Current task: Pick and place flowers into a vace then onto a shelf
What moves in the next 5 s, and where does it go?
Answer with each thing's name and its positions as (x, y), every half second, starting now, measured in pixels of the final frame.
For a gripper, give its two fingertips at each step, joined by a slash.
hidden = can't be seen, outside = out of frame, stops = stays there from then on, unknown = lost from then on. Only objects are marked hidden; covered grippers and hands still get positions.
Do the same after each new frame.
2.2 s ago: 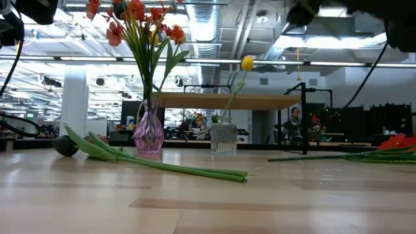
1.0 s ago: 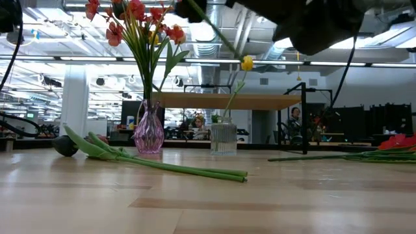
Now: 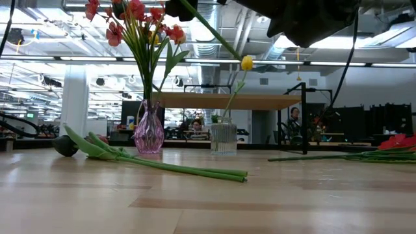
black tulip with green stem: (197, 14) (196, 16) (182, 19) (168, 22) (137, 38) (115, 50) (114, 54) (115, 56) (115, 55) (142, 48) (189, 36)

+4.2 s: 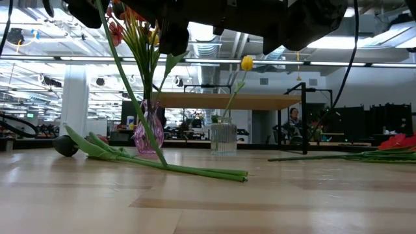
black tulip with green stem: (114, 55) (161, 43) (208, 32) (240, 26) (224, 40) (225, 48) (224, 51) (220, 48) (219, 52) stops
robot's right gripper: outside outside outside outside (226, 10)/(226, 10) (227, 26)/(227, 26) (225, 30)/(225, 30) (220, 25)/(220, 25) (218, 32)/(218, 32) (220, 26)/(220, 26) (219, 23)/(219, 23)

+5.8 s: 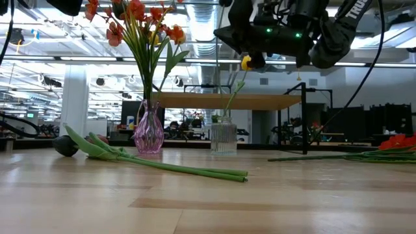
black tulip with green stem: (217, 54) (217, 60) (217, 77) (203, 83) stops
robot's right gripper: (216, 32)/(216, 32) (215, 39)/(215, 39) (213, 43)/(215, 45) (211, 51)/(214, 55) (208, 45)/(211, 49) (201, 52)/(203, 56) (210, 55)/(212, 61) (159, 94)/(164, 98) (123, 136)/(131, 135) (110, 153)/(118, 150) (119, 157)/(127, 154)

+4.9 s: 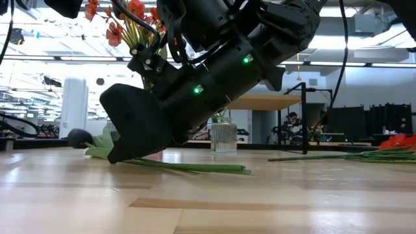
black tulip with broad leaves: (136, 157) (131, 156) (126, 156) (124, 128) (124, 82) (260, 7) hidden hidden (251, 7) (245, 9) (238, 10)
dark red tulip: (155, 159) (158, 157) (161, 154) stops
robot's right gripper: (117, 156)/(125, 153) (127, 162)/(133, 159) (130, 164)/(131, 164) (131, 160)/(131, 160) (150, 82)/(150, 82) outside outside outside outside outside outside

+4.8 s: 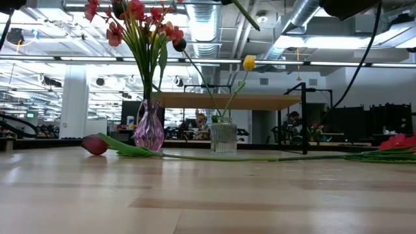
black tulip with broad leaves: (242, 10) (233, 11) (233, 14) (203, 16) (170, 27) (161, 36) (171, 36) (188, 33) (232, 21) (243, 29) (234, 46)
robot's right gripper: outside outside outside outside outside outside outside outside outside (241, 3)/(241, 3) (239, 37)/(239, 37)

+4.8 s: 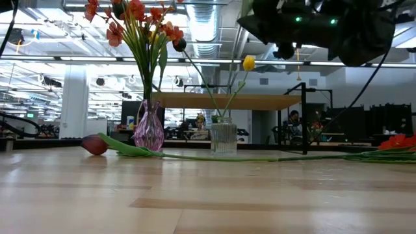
black tulip with broad leaves: (236, 42) (232, 51) (227, 59) (226, 70) (228, 68) (235, 66) (233, 66) (233, 66) (233, 67) (242, 82) (243, 87)
robot's right gripper: (240, 22)/(240, 22) (239, 40)/(239, 40) (227, 52)/(227, 52) (223, 54)/(226, 57) (218, 62)/(226, 67) (238, 65)/(245, 67) (247, 66)/(252, 68) (244, 63)/(244, 63) (224, 47)/(224, 47) (237, 42)/(237, 42) (232, 22)/(232, 22)

